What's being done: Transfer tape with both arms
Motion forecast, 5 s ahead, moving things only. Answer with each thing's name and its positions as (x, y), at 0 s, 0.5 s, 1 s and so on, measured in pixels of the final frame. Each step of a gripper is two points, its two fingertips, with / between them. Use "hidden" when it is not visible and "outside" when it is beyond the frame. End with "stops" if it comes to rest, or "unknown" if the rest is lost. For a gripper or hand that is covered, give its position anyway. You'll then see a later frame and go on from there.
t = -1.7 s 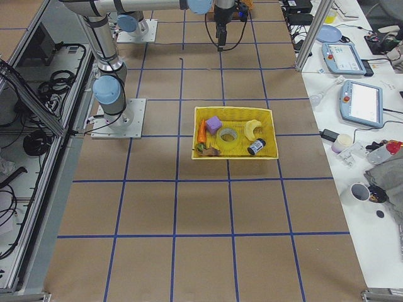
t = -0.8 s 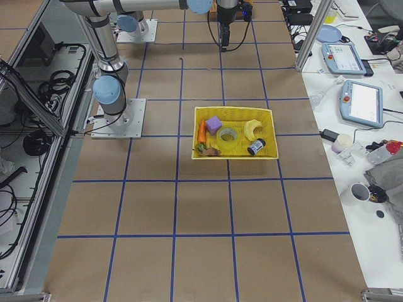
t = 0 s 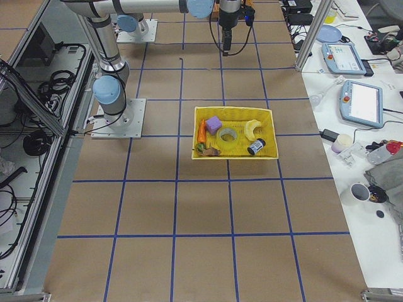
yellow tape roll: (227, 138) (227, 138) (227, 138) (227, 138) (227, 138) (227, 138) (227, 138) (234, 132) (242, 111) (248, 86) (248, 73)
left gripper: (225, 57)/(226, 52) (230, 62)/(232, 58) (236, 76)/(240, 71) (243, 106)/(248, 101) (245, 131)/(252, 126) (239, 149)/(248, 144) (233, 150)/(241, 145) (239, 144)/(243, 141) (247, 120)/(249, 118) (254, 92)/(256, 91) (252, 78)/(254, 77)

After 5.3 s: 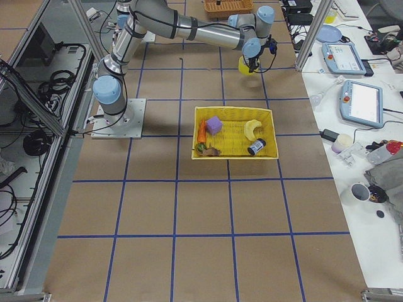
yellow tape roll: (247, 65) (246, 65) (244, 65) (244, 65) (244, 65) (244, 65) (244, 65) (244, 65) (244, 65) (243, 61) (242, 56)
left gripper: (251, 70)/(253, 69) (249, 69)/(251, 67) (248, 67)/(249, 64) (238, 60)/(240, 57) (229, 52)/(230, 49) (225, 49)/(226, 46) (226, 50)/(227, 47) stops
right gripper: outside outside outside outside outside outside (248, 47)/(248, 43) (246, 55)/(246, 51) (243, 63)/(244, 58) (243, 58)/(243, 54) (242, 52)/(242, 50)

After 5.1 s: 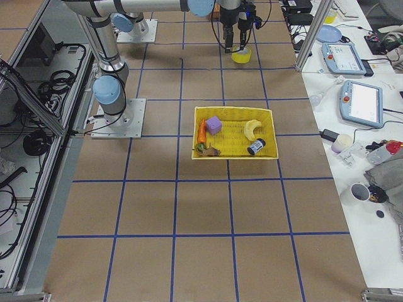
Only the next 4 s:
yellow tape roll: (241, 55) (238, 19) hidden hidden (221, 5) stops
right gripper: (242, 50)/(242, 48) (238, 15)/(238, 13) outside outside outside outside outside outside outside

